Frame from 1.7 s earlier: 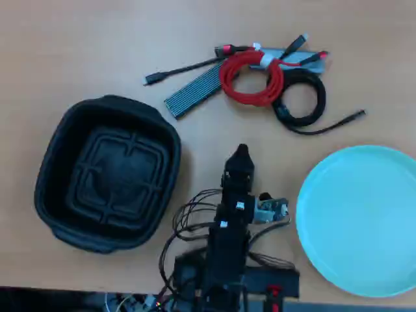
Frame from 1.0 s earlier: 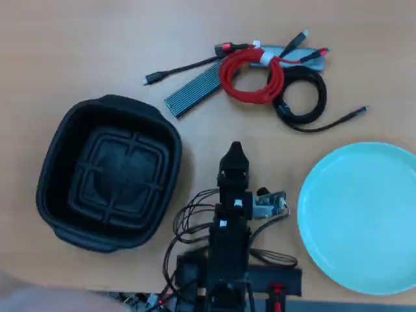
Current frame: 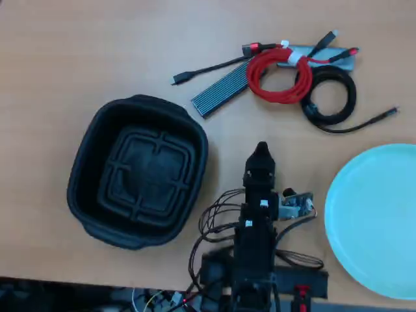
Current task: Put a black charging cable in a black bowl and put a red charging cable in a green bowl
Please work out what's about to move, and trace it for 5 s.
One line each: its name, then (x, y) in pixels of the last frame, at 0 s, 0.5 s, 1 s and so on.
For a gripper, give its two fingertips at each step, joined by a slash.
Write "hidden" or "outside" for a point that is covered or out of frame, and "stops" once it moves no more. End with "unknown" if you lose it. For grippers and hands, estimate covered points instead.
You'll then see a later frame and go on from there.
black coiled charging cable: (333, 96) (333, 96) (333, 96) (333, 96) (333, 96) (333, 96) (333, 96) (333, 96) (333, 96) (328, 95) (319, 101)
black robot gripper: (263, 142)/(262, 145) (264, 143)/(263, 145) (266, 143)/(265, 146) (273, 132)/(272, 136) (289, 105)/(288, 109) (296, 101)/(293, 113) (302, 101)/(296, 118) (322, 98)/(313, 117) (321, 98)/(312, 117) (317, 104)/(312, 115) (312, 107)/(310, 113)

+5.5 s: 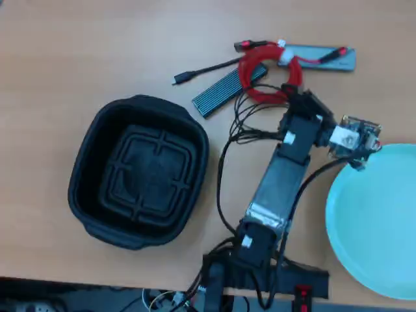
black coiled charging cable: (311, 112) (258, 110) (194, 127) (157, 155) (141, 171) (138, 176) (142, 180) (148, 184) (155, 187) (158, 187) (160, 187)
black robot gripper: (307, 108)/(306, 113) (259, 108)/(259, 114) (198, 125)/(200, 130) (161, 152)/(166, 156) (144, 167)/(149, 170) (138, 171)/(143, 174) (143, 174)/(148, 176) (144, 170)/(154, 177) (142, 163)/(159, 176) (150, 135)/(163, 150) (183, 97)/(191, 114)

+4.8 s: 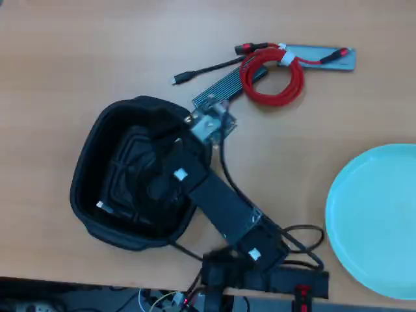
red coiled charging cable: (276, 72) (276, 72) (276, 72) (276, 72) (276, 72) (282, 73) (291, 74) (299, 75) (345, 114) (381, 175) (393, 204)
black robot gripper: (155, 118)/(165, 134) (215, 82)/(219, 101) (245, 77)/(247, 96) (257, 78)/(257, 97) (257, 84)/(257, 97) (262, 91)/(262, 101) (268, 97)/(268, 105) (274, 104)/(274, 110) (315, 135)/(312, 140) (353, 181)/(348, 184) (372, 203)/(363, 206)

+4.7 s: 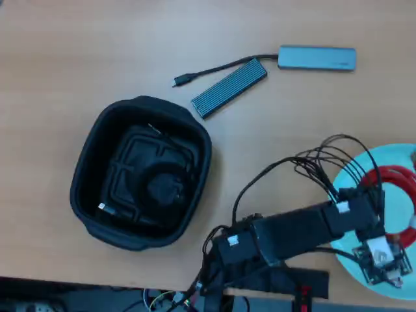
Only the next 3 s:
black robot gripper: (368, 204)/(362, 206) (374, 202)/(364, 206) (381, 200)/(367, 206) (387, 198)/(369, 205) (341, 103)/(333, 118) (287, 104)/(285, 110) (276, 133)/(276, 136)

